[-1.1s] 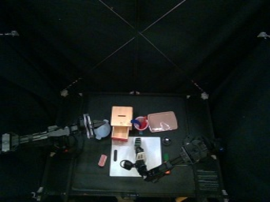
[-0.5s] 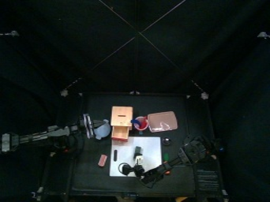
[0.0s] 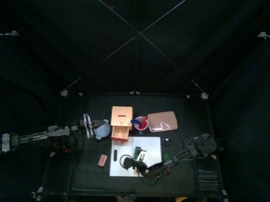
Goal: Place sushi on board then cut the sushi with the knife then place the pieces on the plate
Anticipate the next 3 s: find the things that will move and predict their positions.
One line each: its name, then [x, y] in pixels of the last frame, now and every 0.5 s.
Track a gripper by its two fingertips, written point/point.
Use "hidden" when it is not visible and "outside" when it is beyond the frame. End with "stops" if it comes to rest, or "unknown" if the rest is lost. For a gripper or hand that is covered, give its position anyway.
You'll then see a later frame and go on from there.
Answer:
right gripper: [134, 154]/[141, 152] [146, 148]/[150, 153] [149, 124]/[152, 129] [141, 120]/[143, 126] [135, 120]/[139, 126] [134, 121]/[137, 126] [133, 123]/[137, 127]

